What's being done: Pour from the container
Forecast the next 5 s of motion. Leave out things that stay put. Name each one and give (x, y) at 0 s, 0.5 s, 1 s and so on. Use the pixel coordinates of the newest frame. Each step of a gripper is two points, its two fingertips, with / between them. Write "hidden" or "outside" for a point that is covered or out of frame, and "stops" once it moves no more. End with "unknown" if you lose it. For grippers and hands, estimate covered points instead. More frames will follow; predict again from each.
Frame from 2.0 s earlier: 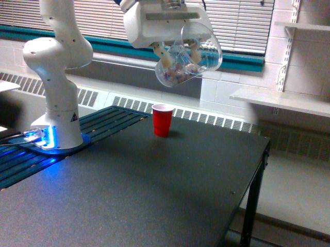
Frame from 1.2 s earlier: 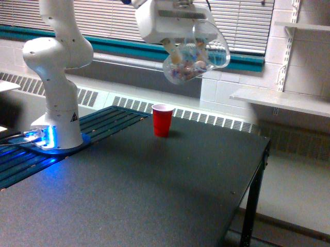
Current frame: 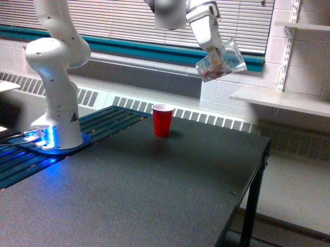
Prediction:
clear plastic cup: (222, 62) (214, 61) (201, 70) (192, 74) (181, 77) (169, 81) (159, 85) (156, 87) (153, 93) (151, 94) (150, 96)
gripper: (219, 64)/(219, 64) (212, 62)/(212, 63) (199, 72)/(199, 72) (190, 76)/(190, 77) (181, 76)/(181, 76) (166, 85)/(166, 85) (159, 86)/(159, 86) (157, 90)/(157, 90) (152, 95)/(152, 95) (151, 96)/(151, 96) (150, 98)/(149, 98)

